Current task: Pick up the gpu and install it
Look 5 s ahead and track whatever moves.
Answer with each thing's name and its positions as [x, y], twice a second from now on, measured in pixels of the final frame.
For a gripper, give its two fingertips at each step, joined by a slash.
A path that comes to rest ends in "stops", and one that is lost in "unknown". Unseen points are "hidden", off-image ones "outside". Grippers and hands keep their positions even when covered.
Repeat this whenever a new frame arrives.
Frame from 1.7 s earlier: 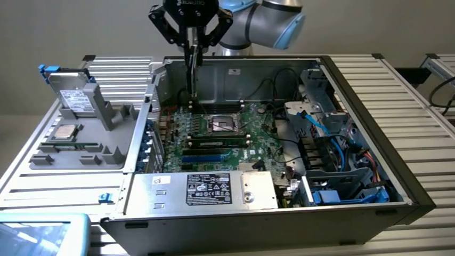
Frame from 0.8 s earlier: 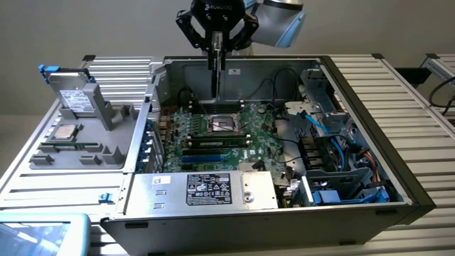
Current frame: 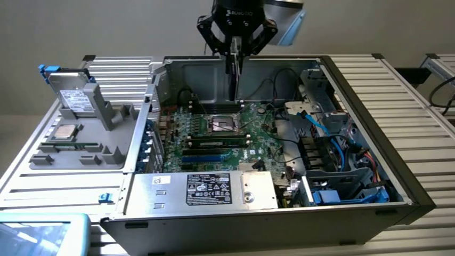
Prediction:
green graphics card with black cooler: [234, 75] [240, 76] [243, 76] [244, 76] [245, 76] [245, 76] [245, 75] [244, 75] stops
gripper: [237, 70]/[228, 70] [244, 71]/[235, 71] [249, 72]/[240, 71] [249, 72]/[240, 71] [249, 71]/[240, 71] [249, 71]/[240, 72] stops

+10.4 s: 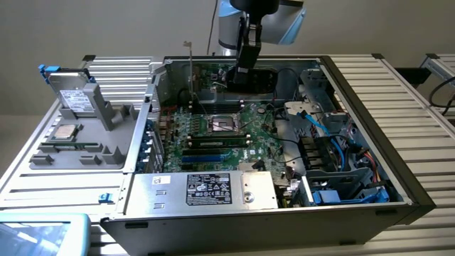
green graphics card with black cooler: [234, 78] [234, 79] [232, 79] [228, 79] [223, 78] [219, 79] [215, 81] [215, 86] [215, 90] [214, 94] [213, 97]
gripper: [239, 76]/[240, 81] [240, 77]/[240, 82] [238, 77]/[239, 82] [233, 78]/[233, 82] [229, 75]/[229, 81] [225, 76]/[225, 82] [221, 79]/[221, 84] [221, 84]/[221, 90] [221, 89]/[221, 94] [220, 92]/[220, 98] [219, 96]/[219, 102]

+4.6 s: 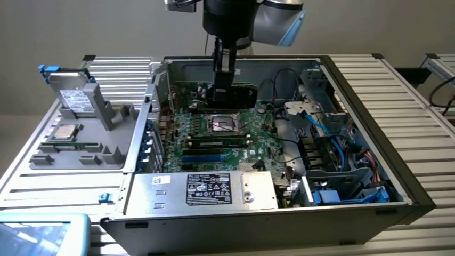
green graphics card with black cooler: [214, 95] [212, 98] [211, 101] [210, 105] [209, 110] [208, 114] [207, 119] [207, 123] [207, 127] [206, 131] [205, 132]
gripper: [220, 93]/[220, 99] [219, 96]/[219, 102] [216, 99]/[216, 105] [216, 103]/[216, 109] [215, 107]/[215, 113] [214, 112]/[214, 118] [213, 118]/[213, 124] [213, 123]/[213, 129] [213, 127]/[213, 134] stops

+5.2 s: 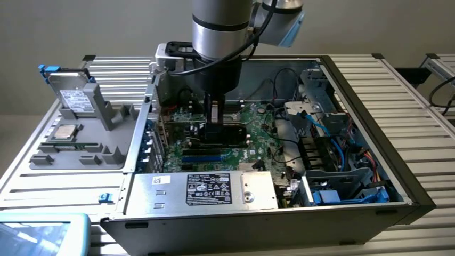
green graphics card with black cooler: [205, 133] [204, 134] [203, 136] [202, 137] [201, 139] [200, 141] [199, 142] [198, 143] stops
gripper: [212, 130]/[212, 136] [211, 131]/[211, 138] [210, 132]/[210, 139] [210, 135]/[210, 142] [209, 137]/[209, 144] [208, 139]/[208, 146] [207, 140]/[207, 147] stops

